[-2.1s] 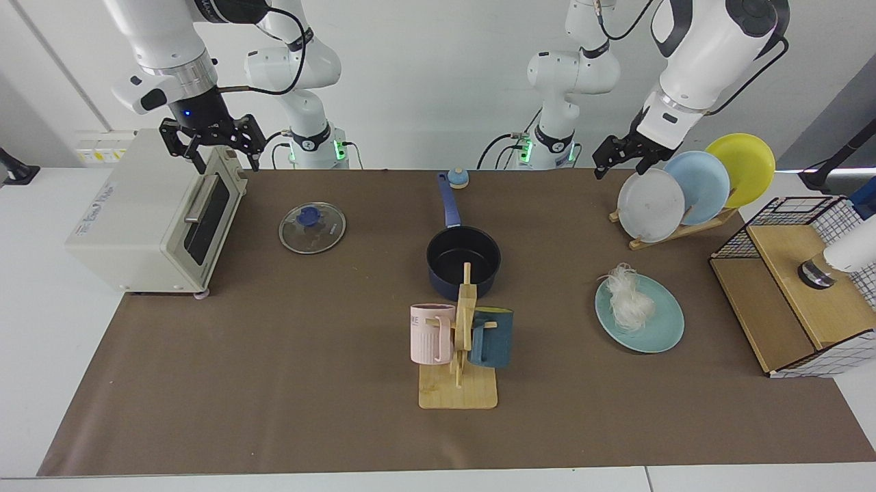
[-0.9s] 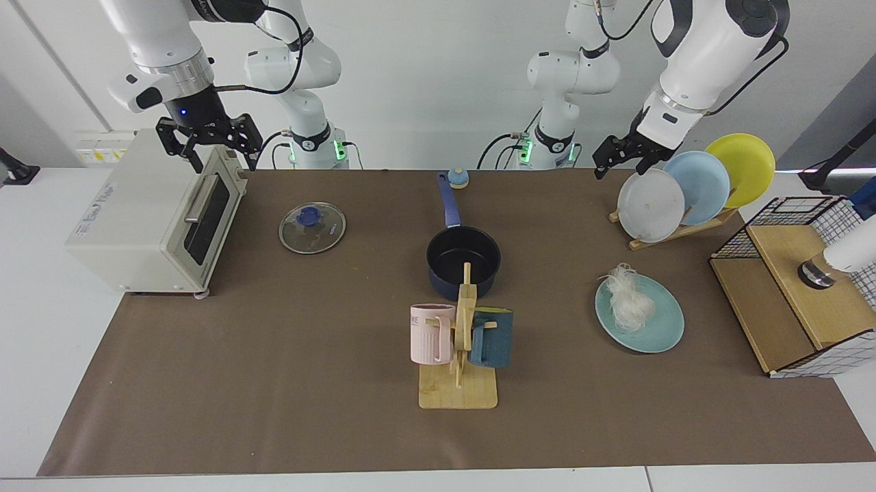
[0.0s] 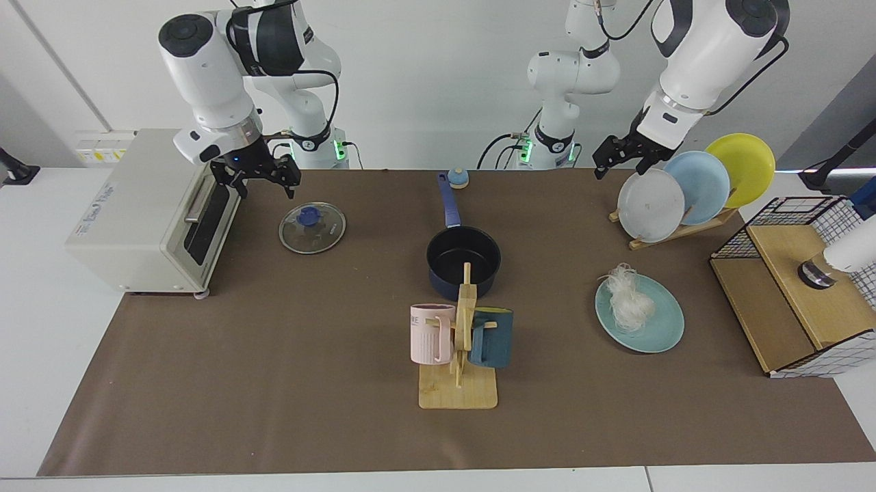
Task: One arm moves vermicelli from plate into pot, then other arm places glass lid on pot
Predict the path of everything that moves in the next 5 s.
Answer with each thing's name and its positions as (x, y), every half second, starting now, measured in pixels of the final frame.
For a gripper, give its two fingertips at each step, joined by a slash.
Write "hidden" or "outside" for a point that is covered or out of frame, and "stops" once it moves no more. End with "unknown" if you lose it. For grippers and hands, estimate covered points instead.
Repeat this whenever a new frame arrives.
glass lid with blue knob: (312, 227) (312, 227) (312, 227) (312, 227) (312, 227) (312, 227) (311, 228) (309, 230) (304, 234) (290, 241) (290, 242)
white vermicelli bundle: (628, 299) (628, 299) (628, 299) (628, 299) (628, 300) (628, 301) (630, 303) (626, 285) (520, 237) (474, 236) (455, 250)
robot's left gripper: (599, 177)/(637, 173) (599, 177)/(637, 173) (599, 177)/(637, 173) (653, 213)/(688, 206) (631, 300)/(668, 297) (608, 301)/(645, 303) (613, 303)/(638, 304) (619, 283)/(632, 283) (508, 230)/(523, 230) (466, 230)/(480, 231) (445, 244)/(458, 245)
robot's right gripper: (250, 198)/(293, 198) (276, 217)/(315, 219) (288, 226)/(323, 229) (294, 220)/(327, 223) (300, 218)/(333, 221) (301, 220)/(329, 223) (304, 223)/(325, 225) (304, 226)/(320, 228) (297, 229)/(314, 231) (284, 236)/(302, 238) (284, 237)/(302, 238)

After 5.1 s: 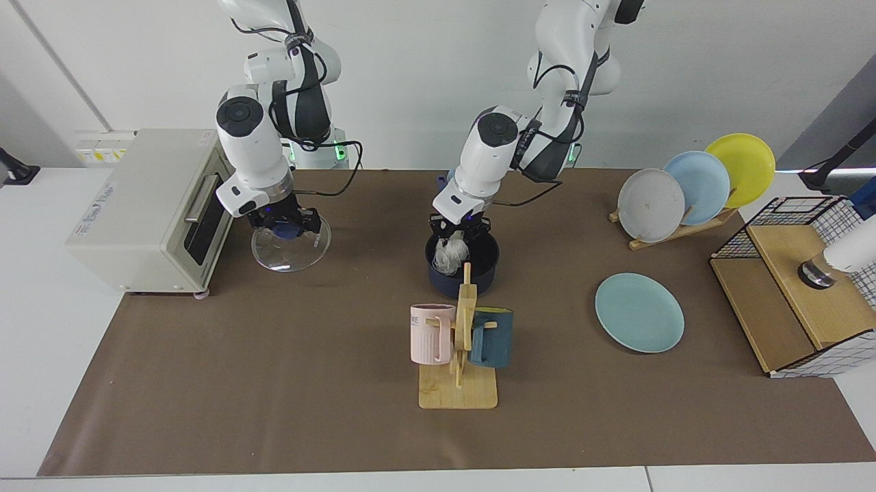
glass lid with blue knob: (290, 242) (290, 242) (291, 242) (305, 240) (343, 234) (385, 229) (419, 233) (443, 244) (454, 248) (461, 252) (464, 255)
robot's left gripper: (444, 246)/(457, 247) (444, 251)/(456, 252) (440, 253)/(473, 254) (464, 240)/(504, 240) (517, 205)/(559, 203) (552, 194)/(595, 193) (564, 188)/(608, 188) (581, 190)/(624, 188) (606, 192)/(649, 191) stops
robot's right gripper: (284, 237)/(302, 239) (284, 237)/(302, 239) (284, 237)/(302, 239) (295, 236)/(313, 238) (331, 229)/(349, 232) (378, 224)/(395, 228) (418, 226)/(434, 232) (437, 238)/(454, 245) (454, 241)/(470, 248) (456, 243)/(472, 250) (459, 247)/(475, 254)

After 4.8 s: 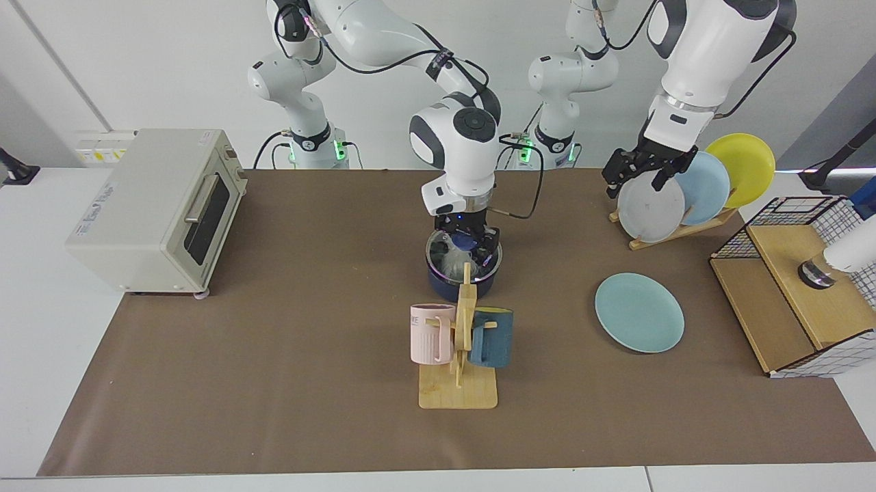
robot's right gripper: (457, 247)/(473, 254) (459, 249)/(475, 256) (461, 251)/(476, 258) (460, 252)/(475, 259) (457, 250)/(473, 258) (456, 249)/(472, 257) (444, 239)/(477, 255) (442, 232)/(476, 249) (398, 243)/(437, 256) (320, 260)/(363, 265) (250, 267)/(296, 266)

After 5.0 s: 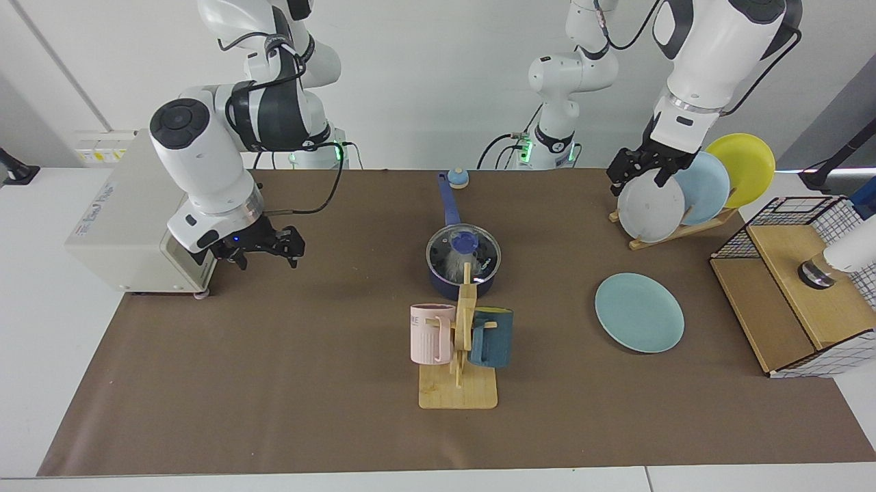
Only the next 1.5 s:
robot's right gripper: (248, 267)/(294, 265) (226, 243)/(275, 241) (225, 211)/(274, 210) (222, 211)/(271, 210)

